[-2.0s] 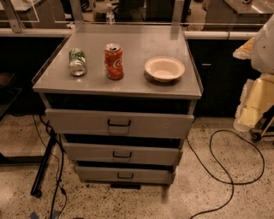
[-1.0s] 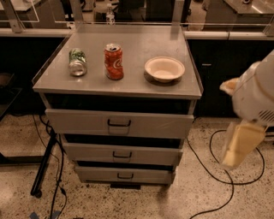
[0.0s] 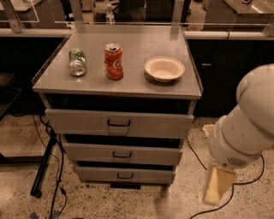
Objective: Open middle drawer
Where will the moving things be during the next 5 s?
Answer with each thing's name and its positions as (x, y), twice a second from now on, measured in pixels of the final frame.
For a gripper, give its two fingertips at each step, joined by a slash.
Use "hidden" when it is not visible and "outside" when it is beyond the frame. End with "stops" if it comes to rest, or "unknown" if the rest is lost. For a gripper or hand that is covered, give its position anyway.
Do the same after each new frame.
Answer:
robot gripper: (203, 127)/(208, 202) (200, 147)/(201, 217) (197, 152)/(197, 217) (190, 156)/(189, 217) (173, 163)/(170, 217) (172, 163)/(168, 217) (170, 163)/(165, 216) (162, 157)/(154, 206) (160, 155)/(150, 204) (158, 155)/(148, 201) (154, 149)/(143, 191)

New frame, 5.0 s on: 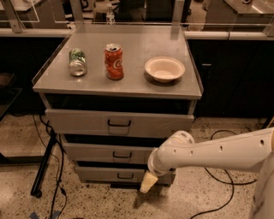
grey drawer with black handle: (122, 153) (122, 153) (122, 153) (122, 153) (122, 153) (122, 153) (122, 153) (122, 153) (122, 155) (122, 158) (121, 160)
robot gripper: (154, 149)/(143, 191) (156, 150)/(144, 192) (159, 142)/(145, 181) (160, 142)/(145, 181) (161, 142)/(147, 180) (163, 142)/(148, 179) (162, 144)/(148, 179) (159, 145)/(147, 182) (156, 151)/(147, 189) (154, 156)/(147, 196) (154, 160)/(149, 202)

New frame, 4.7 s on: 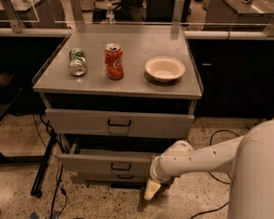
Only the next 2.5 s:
grey drawer with black handle: (122, 158) (121, 160) (121, 162) (120, 166) (119, 174) (119, 178)
robot gripper: (153, 157)/(147, 198) (155, 162)/(150, 204) (156, 166)/(153, 211) (157, 172)/(156, 216) (159, 182)/(161, 217) (160, 193)/(164, 217)

